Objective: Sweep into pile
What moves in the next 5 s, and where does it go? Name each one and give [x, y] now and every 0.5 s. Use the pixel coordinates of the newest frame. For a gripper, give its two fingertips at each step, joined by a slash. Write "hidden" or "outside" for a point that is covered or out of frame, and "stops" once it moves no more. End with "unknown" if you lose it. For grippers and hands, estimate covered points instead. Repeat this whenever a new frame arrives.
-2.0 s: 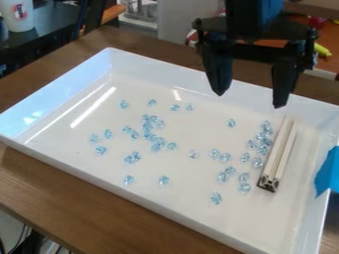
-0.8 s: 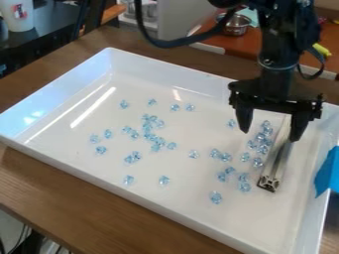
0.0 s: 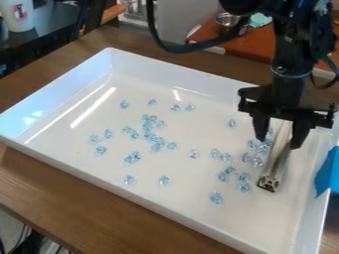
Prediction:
silver aluminium bar: [279, 154] [278, 154] [277, 154] [273, 151] [258, 148] [194, 133] [142, 123] [90, 119] [117, 106] [196, 119] [282, 155]
blue crystal beads: [185, 143] [185, 143] [185, 143] [185, 143] [181, 142] [156, 136] [127, 134] [97, 130] [92, 129] stops
black robot gripper: [261, 141]/[295, 148] [269, 146]/[294, 152] [257, 153]/[293, 163] [254, 157]/[284, 166] [242, 153]/[270, 162] [180, 137]/[204, 144] [127, 123]/[149, 131] [73, 121]/[95, 128] [100, 108]/[125, 113] [180, 128]/[209, 130] [262, 166]/[299, 170]

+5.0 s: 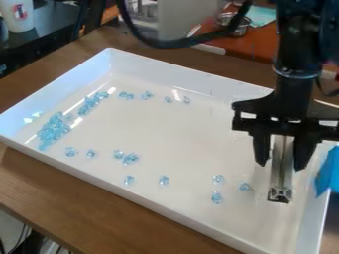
silver aluminium bar: [282, 155] [263, 178] [212, 164] [164, 152] [125, 142] [94, 130] [96, 121] [148, 114] [189, 111] [190, 116] [181, 111]
blue crystal beads: [92, 129] [92, 129] [90, 129] [87, 128] [81, 126] [71, 123] [65, 123] [63, 128] [63, 130] [63, 130] [64, 126]
black robot gripper: [262, 166]/[299, 170] [242, 184]/[277, 192] [194, 170]/[223, 177] [150, 157]/[175, 165] [110, 147]/[133, 157] [76, 135]/[97, 146] [77, 126]/[98, 137] [132, 121]/[155, 129] [175, 120]/[200, 125] [176, 124]/[201, 127] [168, 119]/[193, 120]

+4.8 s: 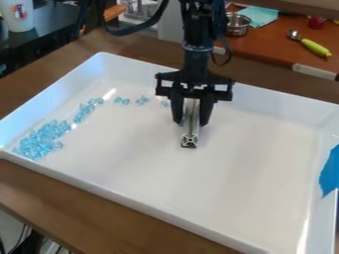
silver aluminium bar: [192, 116] [166, 105] [143, 95] [128, 95] [119, 101] [109, 107] [93, 111] [77, 113] [83, 117] [138, 126] [199, 137]
blue crystal beads: [64, 129] [64, 124] [62, 122] [60, 121] [59, 122] [57, 123] [54, 124] [50, 124] stops
black robot gripper: [178, 124]/[203, 126] [153, 112]/[178, 112] [130, 103]/[154, 101] [116, 104]/[140, 101] [106, 112]/[131, 109] [96, 119]/[122, 115] [81, 123]/[107, 119] [62, 124]/[89, 123] [68, 125]/[95, 128] [122, 133]/[150, 138] [182, 144]/[212, 151]

